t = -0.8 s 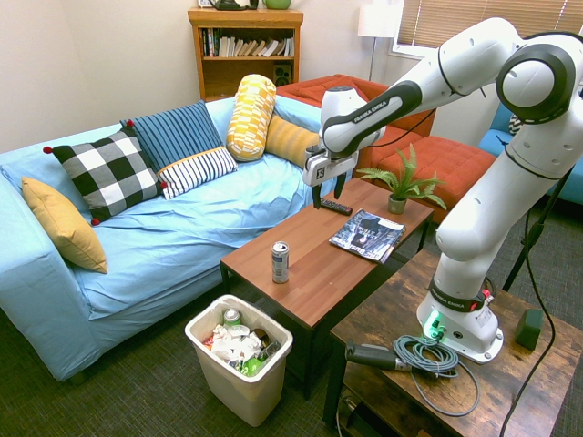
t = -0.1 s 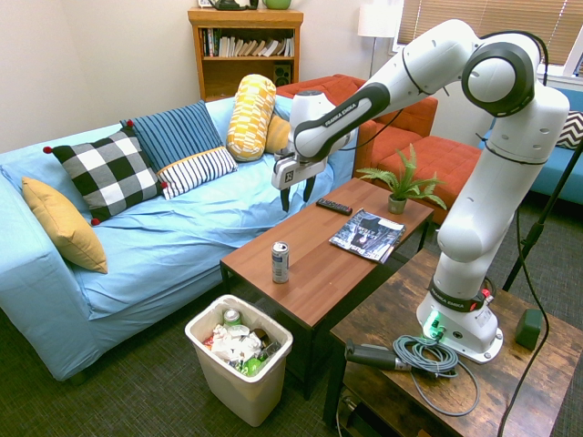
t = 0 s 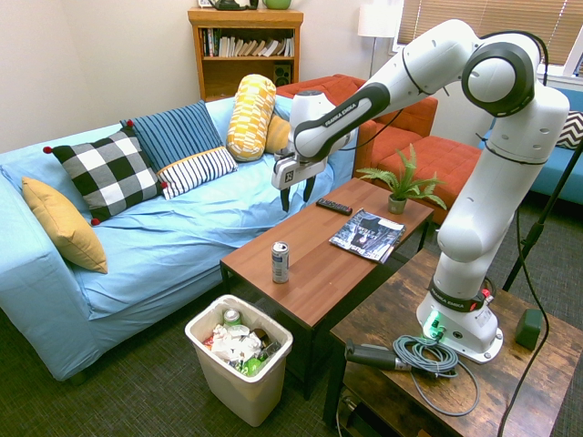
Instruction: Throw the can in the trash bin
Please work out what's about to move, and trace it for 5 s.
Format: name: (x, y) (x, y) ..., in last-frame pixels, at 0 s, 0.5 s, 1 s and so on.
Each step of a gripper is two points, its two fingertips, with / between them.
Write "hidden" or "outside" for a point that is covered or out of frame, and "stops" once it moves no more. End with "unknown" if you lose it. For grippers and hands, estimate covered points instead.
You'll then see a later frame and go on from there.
silver drink can: (281, 262) (281, 262) (281, 262) (281, 262) (281, 262) (282, 256) (281, 249) (270, 246) (261, 257) (255, 272) (251, 288)
robot gripper: (286, 212)/(305, 202) (278, 232)/(298, 222) (276, 243)/(296, 232) (274, 254)/(294, 243) (274, 261)/(292, 251) (275, 255)/(291, 246) (274, 249)/(289, 240) (264, 247)/(279, 236) (254, 258)/(270, 246) (248, 274)/(263, 261) (244, 291)/(258, 276)

